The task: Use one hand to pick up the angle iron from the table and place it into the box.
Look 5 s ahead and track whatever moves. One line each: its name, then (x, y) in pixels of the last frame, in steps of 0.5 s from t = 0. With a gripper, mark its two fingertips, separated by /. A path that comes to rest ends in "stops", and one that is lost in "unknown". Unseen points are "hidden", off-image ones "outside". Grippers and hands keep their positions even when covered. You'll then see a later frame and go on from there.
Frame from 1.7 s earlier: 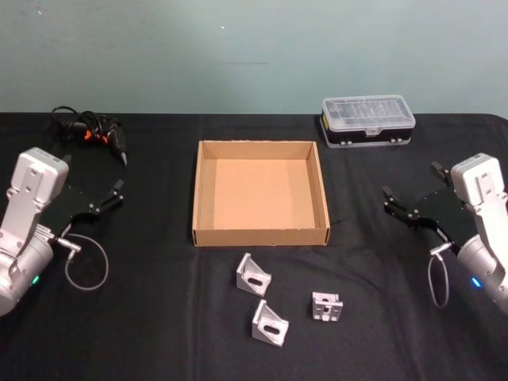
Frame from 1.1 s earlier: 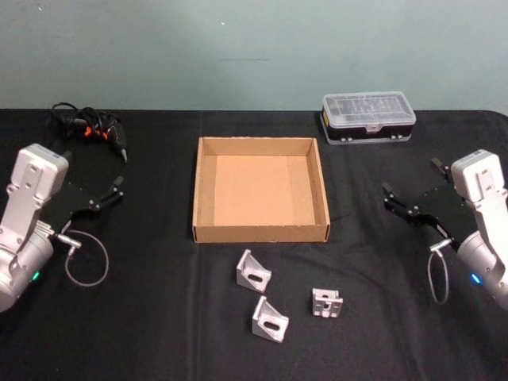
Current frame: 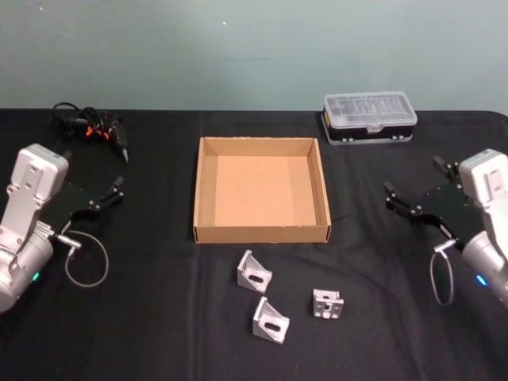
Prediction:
silver angle bracket: (327, 306) (327, 306) (327, 306) (327, 306) (327, 305) (327, 304) (329, 300) (325, 255) (310, 207) (293, 181) (290, 184)
robot's right gripper: (390, 188)/(435, 163) (361, 242)/(399, 203) (314, 329)/(335, 274) (314, 326)/(336, 276) (315, 324)/(335, 278) (319, 313)/(330, 288) (327, 303)/(328, 299) (321, 275)/(323, 271) (306, 188)/(309, 184) (288, 175)/(291, 173) (281, 174)/(283, 172)

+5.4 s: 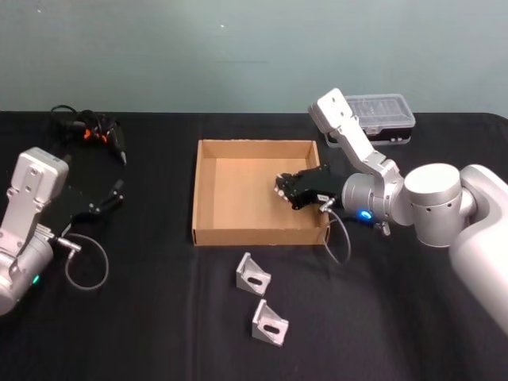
robot's right gripper: (281, 181)/(283, 179) (276, 183)/(286, 174) (269, 185)/(293, 163) (279, 174)/(311, 145) (288, 253)/(313, 212) (279, 324)/(300, 272) (265, 351)/(286, 297) (260, 354)/(281, 301) (253, 344)/(275, 293) (249, 339)/(271, 290) (251, 332)/(267, 296)

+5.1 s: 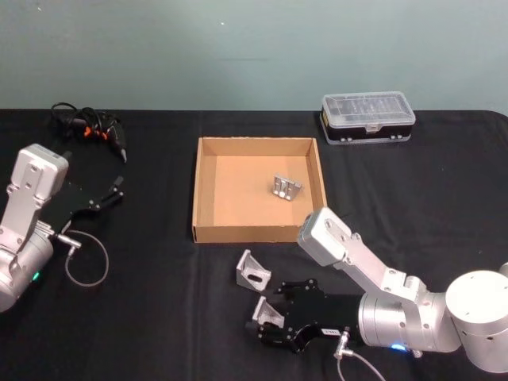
silver angle bracket: (268, 320) (270, 308) (275, 288) (269, 251) (264, 213) (260, 192) (258, 196) (256, 204) stops
robot's right gripper: (252, 329)/(266, 298) (254, 325)/(264, 303) (261, 291)/(272, 269) (274, 206)/(286, 188) (257, 192)/(269, 176) (247, 192)/(259, 178) (247, 193)/(259, 179) (241, 200)/(264, 173) (240, 202)/(267, 172) (243, 210)/(271, 175) (242, 260)/(272, 222)

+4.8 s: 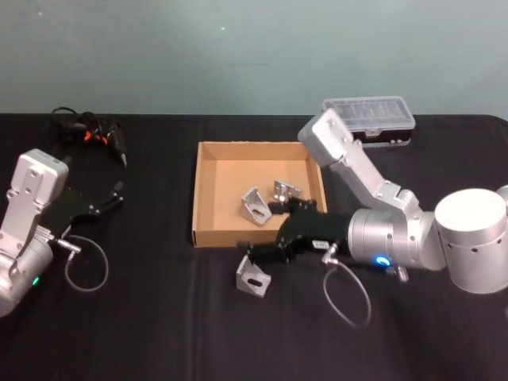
silver angle bracket: (252, 275) (252, 275) (252, 275) (252, 275) (252, 275) (252, 275) (252, 275) (250, 260) (247, 237) (248, 190) (263, 155)
robot's right gripper: (243, 241)/(272, 204) (238, 278)/(268, 238) (232, 284)/(260, 243) (229, 285)/(255, 244) (224, 285)/(250, 246) (226, 284)/(252, 246) (226, 282)/(250, 248) (232, 273)/(245, 255) (229, 260)/(242, 242) (228, 192)/(242, 176) (244, 154)/(260, 142)

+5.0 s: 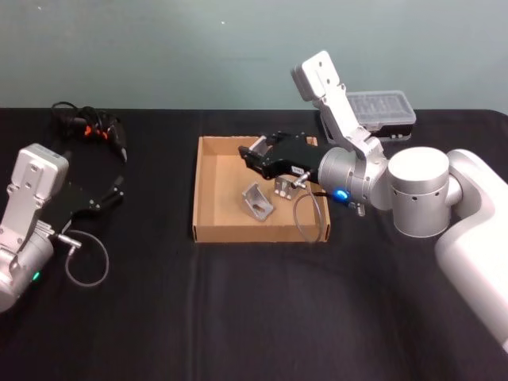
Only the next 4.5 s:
silver angle bracket: (263, 155) (262, 156) (258, 164) (256, 169) (255, 174) stops
robot's right gripper: (244, 154)/(260, 142) (246, 152)/(262, 142) (241, 158)/(257, 148) (240, 163)/(255, 153) (239, 165)/(255, 155) (232, 170)/(262, 150) (234, 161)/(267, 138) (245, 166)/(279, 139) (278, 210)/(316, 182) (297, 224)/(338, 195)

